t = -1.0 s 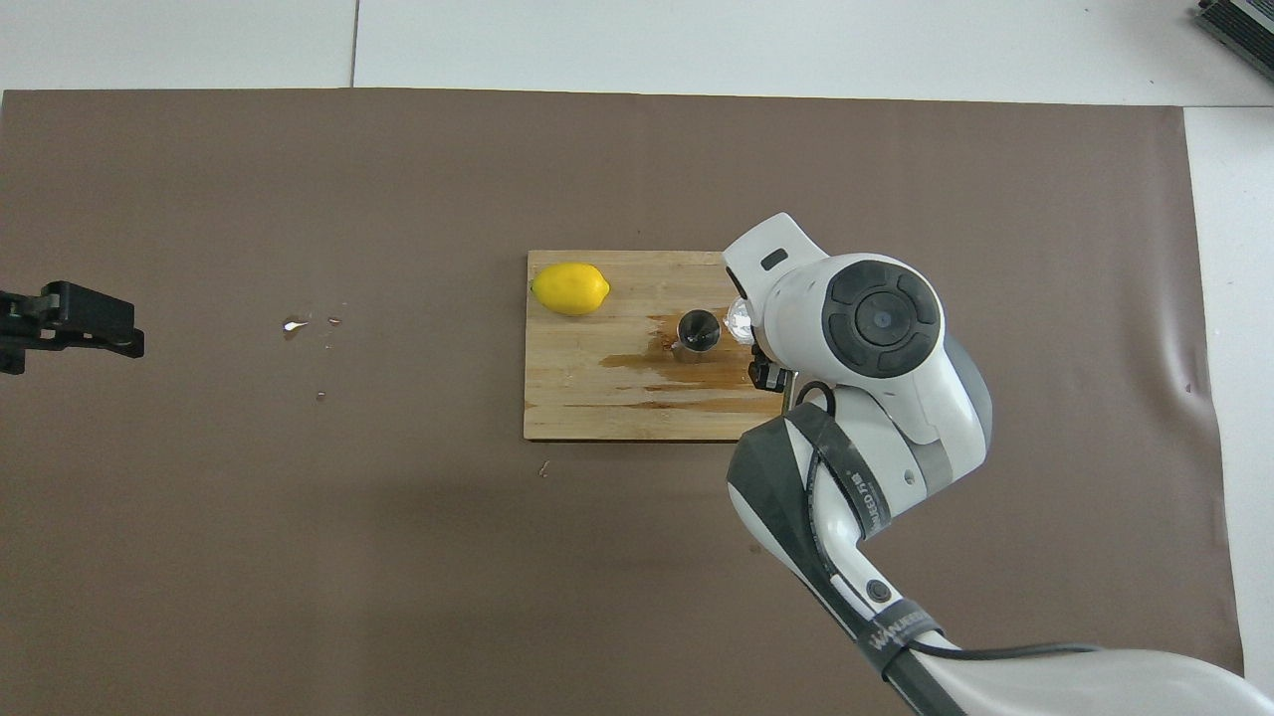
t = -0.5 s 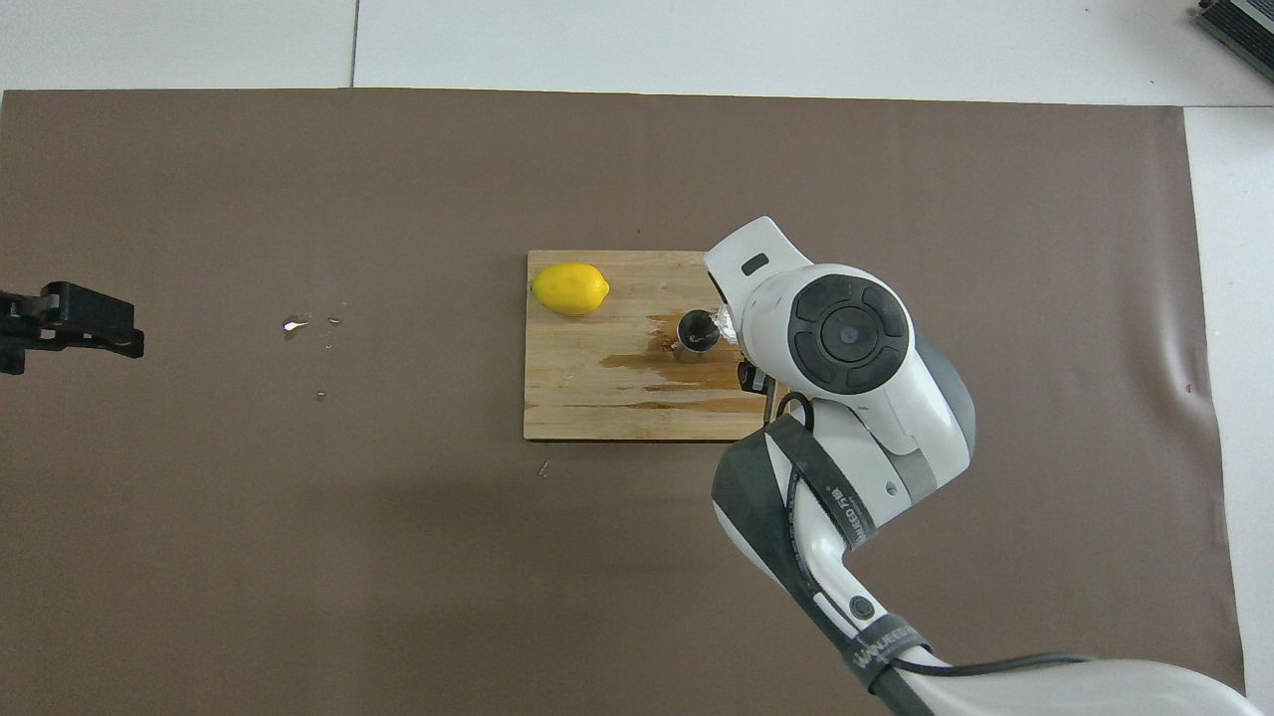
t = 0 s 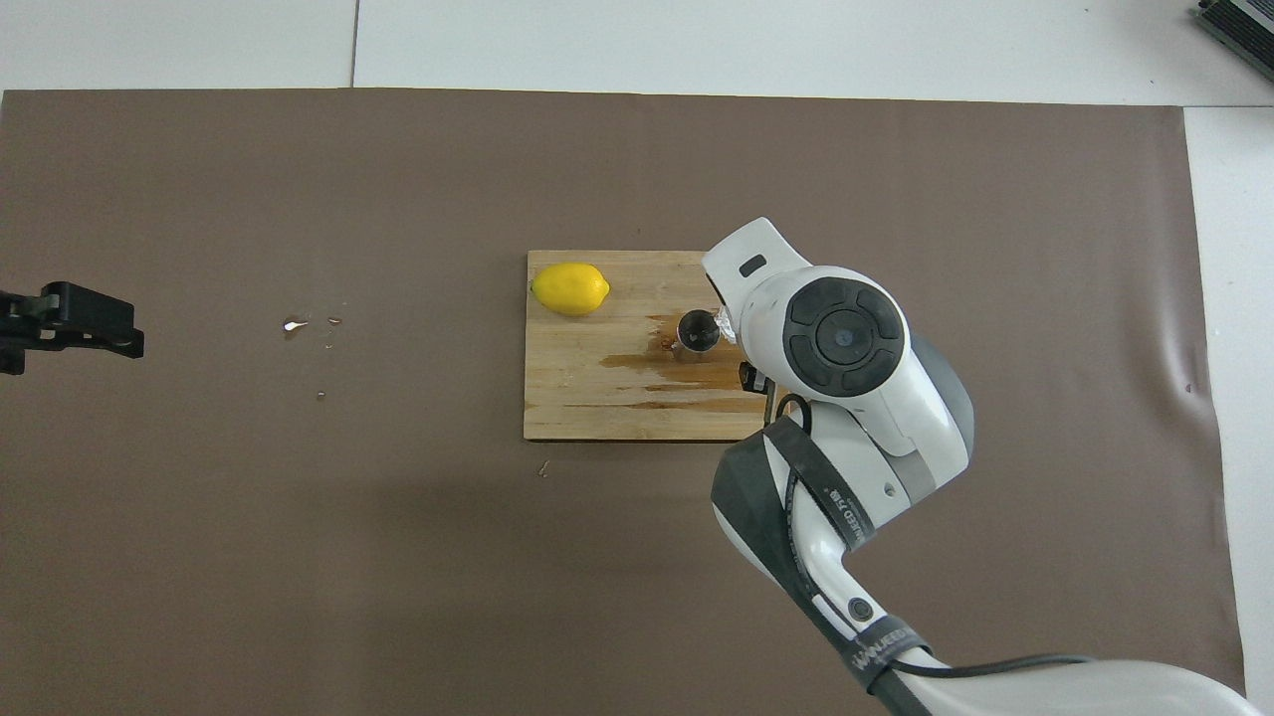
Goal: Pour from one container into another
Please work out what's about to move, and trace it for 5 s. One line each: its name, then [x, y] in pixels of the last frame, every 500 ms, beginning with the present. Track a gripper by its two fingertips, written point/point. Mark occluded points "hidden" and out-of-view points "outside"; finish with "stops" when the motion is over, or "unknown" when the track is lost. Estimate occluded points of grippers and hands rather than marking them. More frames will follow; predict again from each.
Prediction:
small clear glass cup: [731, 320] [727, 321] [725, 322] [723, 319] [737, 309] [782, 300] [834, 293] [881, 311] [899, 345] stops
robot's left gripper: [129, 343]/[16, 359] [129, 343]/[16, 359] [127, 321]/[14, 334] [131, 317]/[18, 324] [130, 319]/[18, 326] [127, 327]/[15, 335] stops
robot's right gripper: [761, 293]/[753, 334] [757, 295]/[750, 336] [754, 295]/[748, 336] [741, 295]/[735, 336] [751, 285]/[745, 326] [786, 264]/[782, 306] [848, 266]/[845, 306] [888, 303]/[887, 341] [879, 330]/[878, 366] [894, 301]/[889, 370] [911, 296]/[895, 366]

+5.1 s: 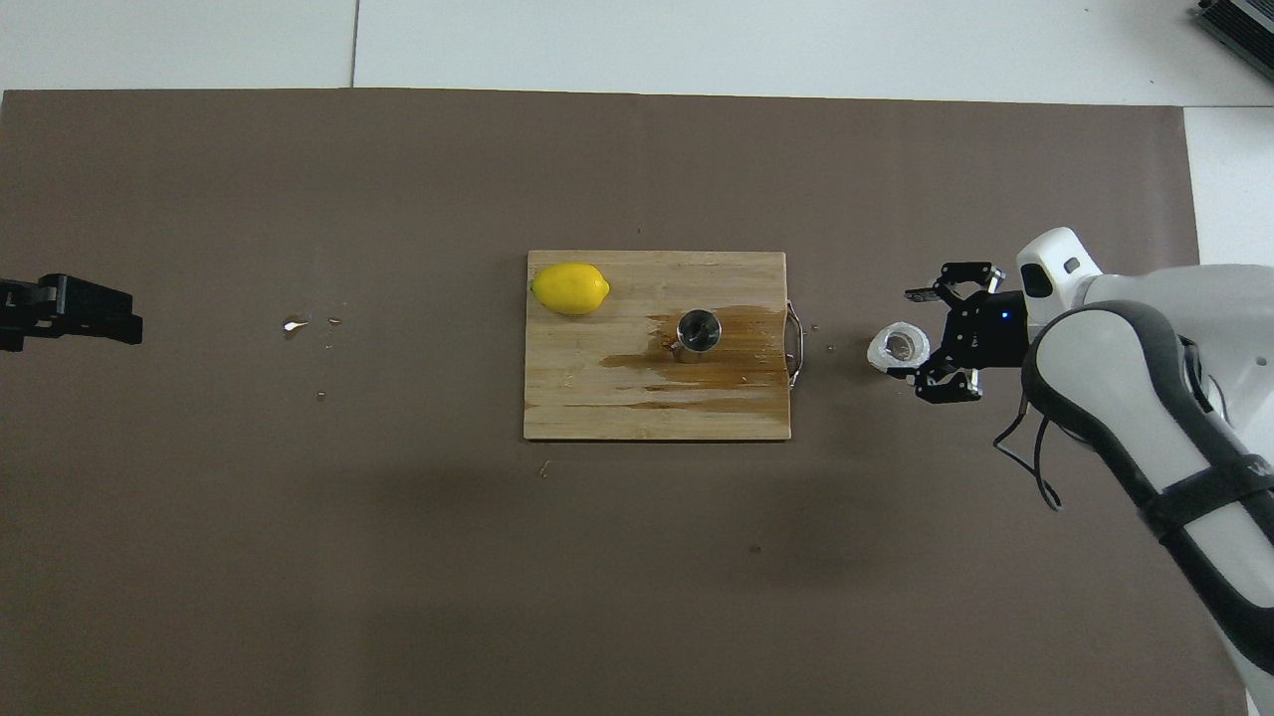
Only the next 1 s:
robot's right gripper: [918, 299]/[898, 368] [955, 328]/[910, 378] [1022, 345]/[950, 368]

